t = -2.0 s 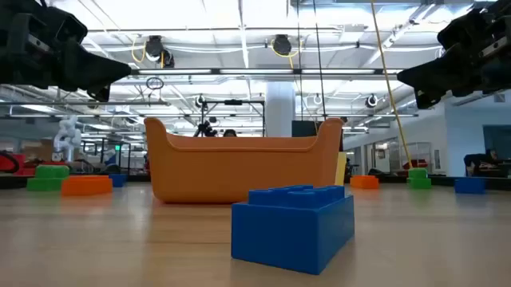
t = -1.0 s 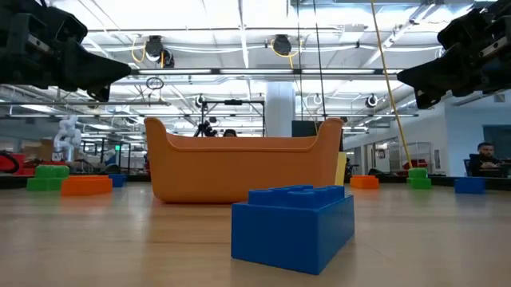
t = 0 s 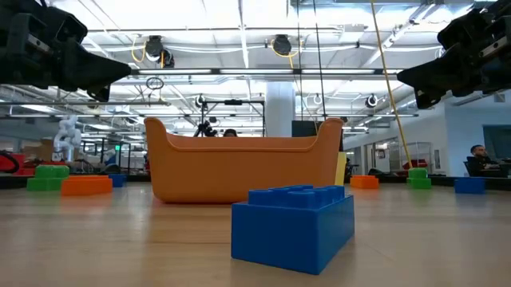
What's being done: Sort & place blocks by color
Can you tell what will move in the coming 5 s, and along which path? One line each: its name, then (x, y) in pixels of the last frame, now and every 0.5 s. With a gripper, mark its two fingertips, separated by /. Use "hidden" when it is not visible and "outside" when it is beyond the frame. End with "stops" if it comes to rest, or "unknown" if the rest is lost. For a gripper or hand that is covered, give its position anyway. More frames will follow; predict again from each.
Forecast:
robot's left gripper: (131, 72)/(129, 70) (131, 72)/(129, 70) (131, 72)/(129, 70) (131, 72)/(129, 70) (131, 72)/(129, 70) (136, 82)/(134, 79) (140, 85)/(145, 74) (125, 88)/(139, 85) (97, 122)/(118, 124) (102, 149)/(127, 154) (104, 167)/(129, 172)
robot's right gripper: (403, 89)/(403, 89) (403, 89)/(403, 89) (403, 89)/(403, 89) (403, 89)/(403, 89) (403, 88)/(403, 88) (390, 70)/(389, 72) (384, 65)/(387, 75) (364, 57)/(370, 61) (354, 59)/(364, 61) stops

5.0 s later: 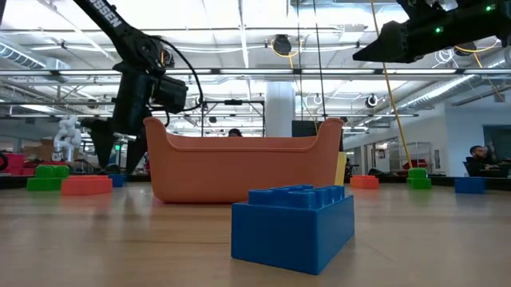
blue block: (115, 180) (115, 180) (115, 180) (113, 178) (113, 168) (148, 138) (190, 127) hidden hidden hidden hidden
robot's left gripper: (104, 167)/(129, 172) (99, 175)/(125, 180) (106, 178)/(131, 183) (115, 179)/(126, 181) (108, 168)/(118, 171) (162, 117)/(172, 117) (189, 129)/(199, 129) (194, 149)/(204, 149) (198, 141)/(212, 140) (236, 60)/(247, 51) (225, 54)/(234, 40)
robot's right gripper: (354, 58)/(364, 59) (354, 58)/(364, 59) (354, 57)/(364, 58) (354, 57)/(364, 58) (354, 57)/(364, 58) (354, 56)/(364, 57) (354, 55)/(363, 55) (354, 55)/(363, 53) (354, 56)/(363, 53) (360, 70)/(371, 67) (353, 88)/(364, 89)

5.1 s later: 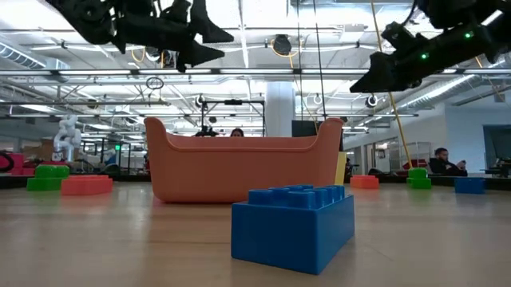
green block: (418, 179) (418, 179) (418, 179) (418, 179) (421, 179) (420, 179) (392, 159) (357, 130) hidden hidden hidden
robot's left gripper: (224, 54)/(232, 40) (227, 65)/(232, 53) (225, 55)/(229, 42) (221, 59)/(224, 46) (221, 60)/(224, 48) stops
robot's right gripper: (351, 90)/(362, 91) (349, 102)/(361, 102) (385, 136)/(398, 132) (407, 138)/(425, 134) (414, 169)/(432, 164) (419, 184)/(433, 179) (414, 177)/(421, 174) (316, 110)/(322, 113) (300, 149)/(306, 150) (296, 144)/(309, 147) (333, 126)/(347, 129)

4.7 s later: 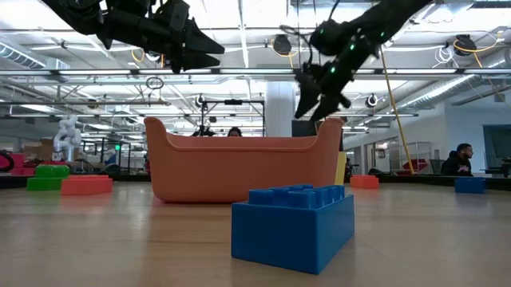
orange block: (364, 182) (364, 182) (364, 182) (364, 182) (368, 182) (389, 183) (394, 183) (391, 166) (386, 146) (361, 127) (305, 109)
robot's right gripper: (298, 121)/(311, 125) (353, 136)/(369, 139) (362, 167)/(380, 170) (359, 170)/(377, 172) (366, 181)/(384, 180) (388, 174)/(406, 171) (383, 174)/(402, 172) (391, 188)/(404, 185) (405, 176)/(411, 174) (359, 90)/(361, 99) (296, 84)/(296, 96)

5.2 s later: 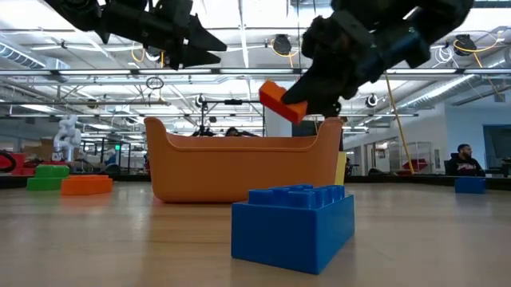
blue block: (469, 185) (469, 185) (469, 185) (469, 185) (469, 185) (456, 185) (422, 185) (409, 185) (409, 185) stops
robot's left gripper: (220, 60)/(226, 49) (222, 47)/(228, 35) (223, 48)/(228, 36) (222, 57)/(227, 45) (221, 59)/(226, 46) (221, 60)/(226, 48) stops
robot's right gripper: (284, 101)/(283, 112) (279, 100)/(277, 118) (269, 46)/(267, 72) (327, 120)/(336, 118) (427, 150)/(447, 143) (459, 176)/(483, 168) (404, 176)/(426, 178) (404, 163)/(408, 165) (407, 165)/(397, 163) (417, 181)/(401, 177) (405, 179)/(414, 180)

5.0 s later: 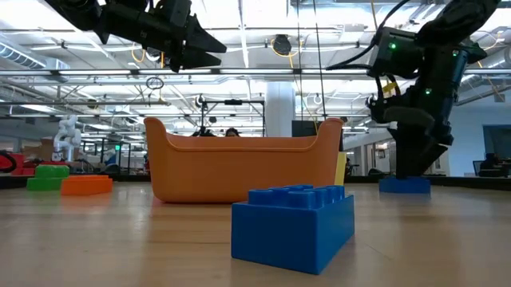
blue block: (405, 185) (408, 184) (408, 184) (405, 182) (374, 153) (301, 90) (250, 104) (232, 125) (225, 124) hidden hidden
robot's left gripper: (220, 62)/(225, 50) (220, 62)/(225, 50) (220, 62)/(225, 50) (220, 63)/(225, 51) (220, 63)/(225, 51) (220, 60)/(227, 47) (220, 63)/(226, 50) (220, 63)/(225, 51) (219, 64)/(225, 52) (219, 66)/(224, 55) (209, 60)/(214, 48)
robot's right gripper: (405, 179)/(414, 179) (399, 159)/(403, 161) (419, 179)/(413, 178) (417, 195)/(412, 192) (381, 163)/(380, 164) (304, 98)/(306, 103) (246, 113)/(249, 118) (229, 136)/(233, 140) (220, 126)/(231, 135) (225, 113)/(236, 123) (283, 114)/(293, 121)

